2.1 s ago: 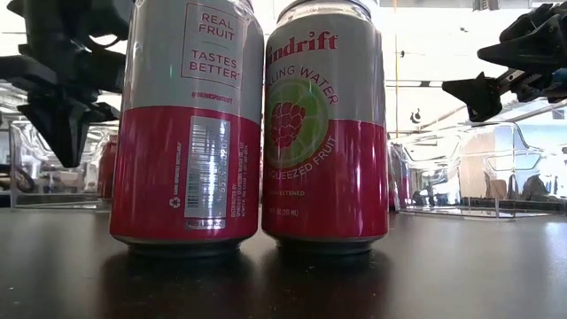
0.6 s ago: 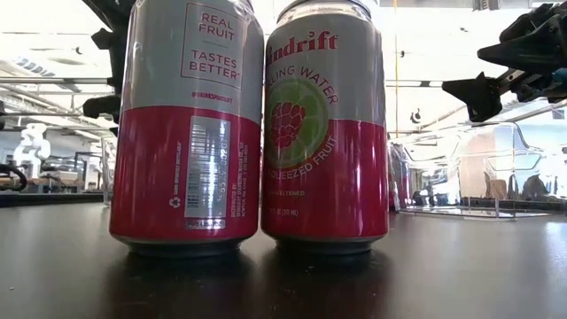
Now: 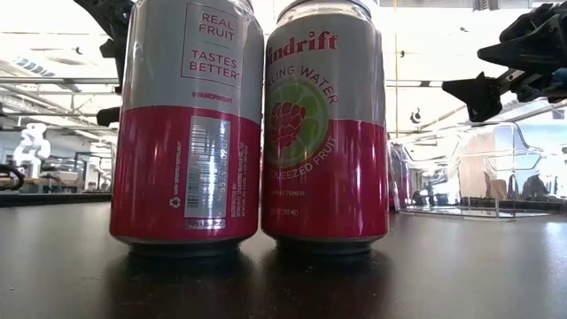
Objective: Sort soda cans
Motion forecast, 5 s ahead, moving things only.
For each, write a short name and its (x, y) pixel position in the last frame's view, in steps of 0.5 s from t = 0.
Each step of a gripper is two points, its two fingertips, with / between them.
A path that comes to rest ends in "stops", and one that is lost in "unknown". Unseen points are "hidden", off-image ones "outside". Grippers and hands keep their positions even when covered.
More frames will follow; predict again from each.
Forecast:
robot's left gripper: (153, 174)/(153, 174) (153, 175)/(153, 175) (155, 174)/(151, 175) (160, 169)/(154, 171) (163, 151)/(156, 151) (152, 149)/(143, 150) (185, 113)/(188, 111) (242, 82)/(251, 72) (291, 87)/(296, 75) (291, 120)/(294, 111) (283, 145)/(284, 142)

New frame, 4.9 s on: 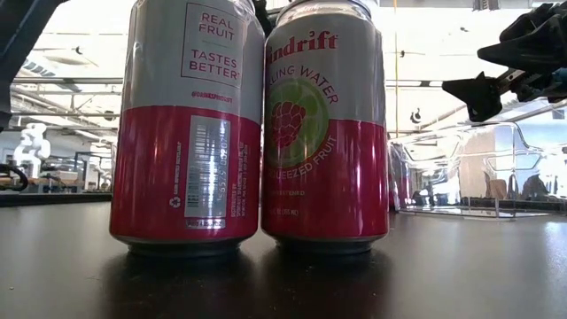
robot's left gripper: (283, 143)/(284, 139) (277, 170)/(278, 170) (271, 175)/(271, 175) (261, 176)/(261, 176) (252, 177)/(252, 177) (241, 178)/(241, 178) (240, 180)/(239, 180) (240, 180)/(239, 180) (243, 179)/(242, 179) (248, 164)/(245, 165) (252, 128)/(251, 126)

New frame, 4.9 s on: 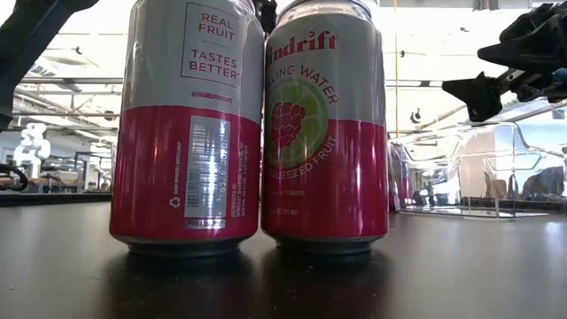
robot's left gripper: (246, 139)/(244, 138) (268, 92)/(269, 88) (272, 61)/(276, 53) (313, 39)/(320, 28) (336, 38)/(358, 6) (352, 23)/outside (340, 45)/(365, 15) (330, 62)/(350, 50) (346, 116)/(362, 106) (344, 136)/(363, 126) (341, 138)/(360, 129)

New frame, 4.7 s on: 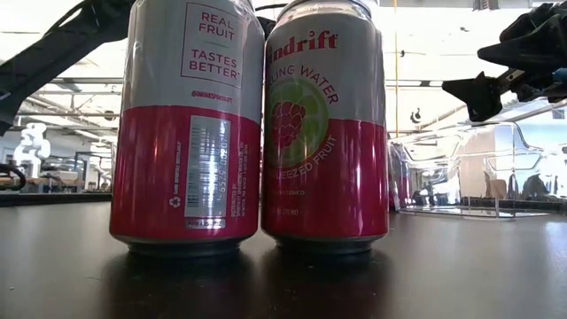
robot's left gripper: (344, 135)/(363, 126) (339, 142)/(360, 132) (341, 154)/(363, 146) (343, 154)/(366, 148) (345, 159)/(365, 155) (346, 141)/(365, 135) (297, 88)/(317, 84) (266, 127)/(288, 122) (268, 148)/(291, 142) (268, 160)/(291, 155) (271, 161)/(294, 156)

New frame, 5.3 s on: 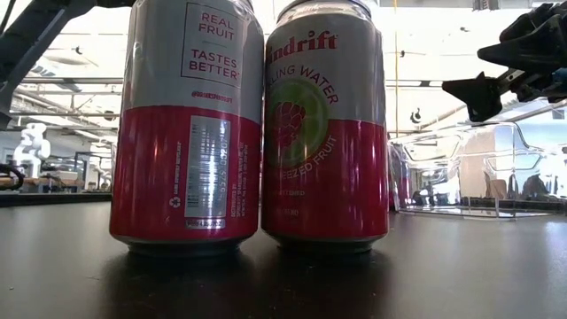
robot's left gripper: (270, 161)/(295, 155) (276, 153)/(301, 147) (264, 137)/(289, 134) (257, 62)/(277, 47) (195, 60)/(199, 45) (170, 122)/(147, 99) (171, 115)/(155, 82) (194, 113)/(193, 99) (219, 119)/(213, 98) (219, 119)/(206, 98) (190, 126)/(165, 104)
robot's right gripper: (477, 54)/(443, 85) (477, 54)/(443, 85) (477, 54)/(443, 85) (477, 54)/(443, 85) (477, 54)/(443, 85) (476, 53)/(443, 84) (452, 50)/(434, 85) (433, 12)/(432, 41) (383, 57)/(397, 64) (372, 102)/(391, 107) (365, 130)/(395, 133)

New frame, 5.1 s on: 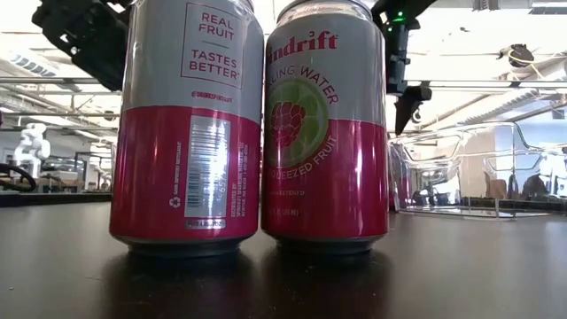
pink and white soda can: (393, 176) (394, 176) (396, 176) (401, 172) (398, 154) hidden hidden hidden hidden hidden hidden
robot's left gripper: (187, 126)/(160, 103) (188, 125)/(164, 100) (199, 119)/(185, 95) (199, 119)/(184, 95) (199, 119)/(184, 95) (202, 114)/(188, 89) stops
robot's right gripper: (365, 135)/(395, 137) (372, 152)/(402, 153) (378, 167)/(407, 168) (387, 169)/(409, 169) (384, 150)/(406, 153) (341, 72)/(360, 83) (284, 77)/(303, 88) (273, 135)/(293, 141) (271, 157)/(292, 161) (270, 159)/(294, 163) (275, 140)/(299, 145)

